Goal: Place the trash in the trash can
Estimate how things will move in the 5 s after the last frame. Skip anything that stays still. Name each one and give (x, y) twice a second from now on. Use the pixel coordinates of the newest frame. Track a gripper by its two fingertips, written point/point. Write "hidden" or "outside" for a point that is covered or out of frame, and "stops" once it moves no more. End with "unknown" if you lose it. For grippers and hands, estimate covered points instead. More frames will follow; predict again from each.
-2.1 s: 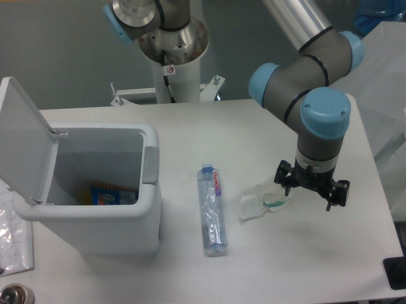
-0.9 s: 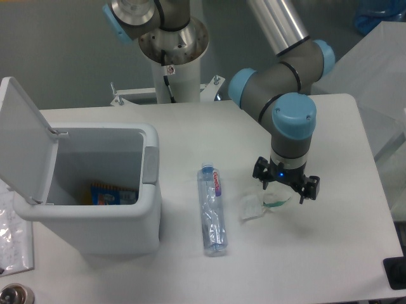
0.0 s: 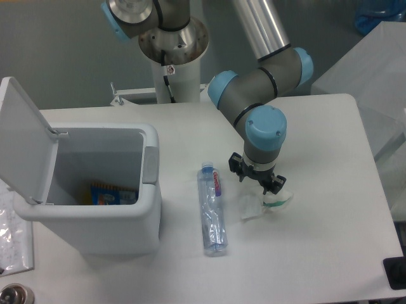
crumpled white and green plastic wrapper: (265, 200) (271, 199) (270, 204) (261, 200) (236, 183) (175, 167) (130, 166) (118, 175) (118, 183) (119, 186) (119, 186)
gripper: (262, 189)/(246, 181) (257, 190)/(257, 190) (255, 194)/(255, 194) (244, 193)/(244, 193) (223, 174)/(223, 174) (156, 145)/(156, 145) (109, 147)/(108, 146) (127, 152)/(81, 128) (157, 162)/(110, 140) (261, 211)/(214, 199) (286, 235)/(245, 230)

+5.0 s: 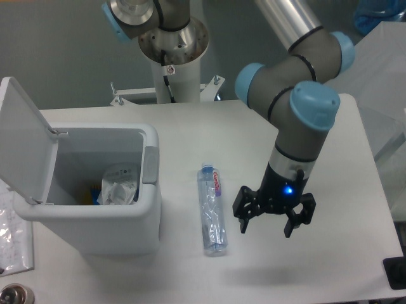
clear plastic water bottle: (212, 210) (212, 210) (212, 210) (212, 210) (212, 209) (216, 209) (225, 212) (239, 222) (234, 227) (213, 227) (124, 183)
gripper: (286, 235)/(245, 230) (271, 235)/(233, 232) (252, 236)/(217, 232) (239, 237)/(205, 232) (238, 237)/(204, 232) (230, 237)/(210, 234) (231, 237)/(214, 234) (250, 249)/(230, 246) (262, 254)/(237, 249) (223, 245)/(194, 230) (132, 196)/(102, 173)

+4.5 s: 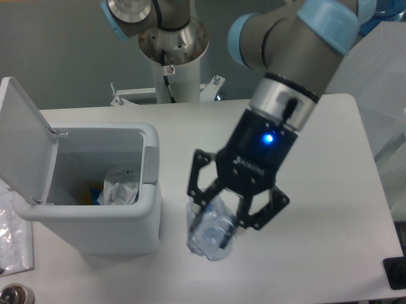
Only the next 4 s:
crumpled white and green plastic wrapper: (119, 186) (119, 186) (119, 186) (120, 187) (127, 194) (129, 192) stops
clear plastic water bottle: (213, 227) (124, 183) (63, 158) (57, 171) (79, 194) (87, 201) stops
gripper: (223, 245)/(194, 230) (132, 196)/(102, 173) (54, 164)/(28, 140) (52, 174)/(26, 146) (68, 176)/(33, 138) (180, 196)/(135, 163) (303, 216)/(257, 198) (349, 216)/(305, 208) (354, 212)/(311, 205)

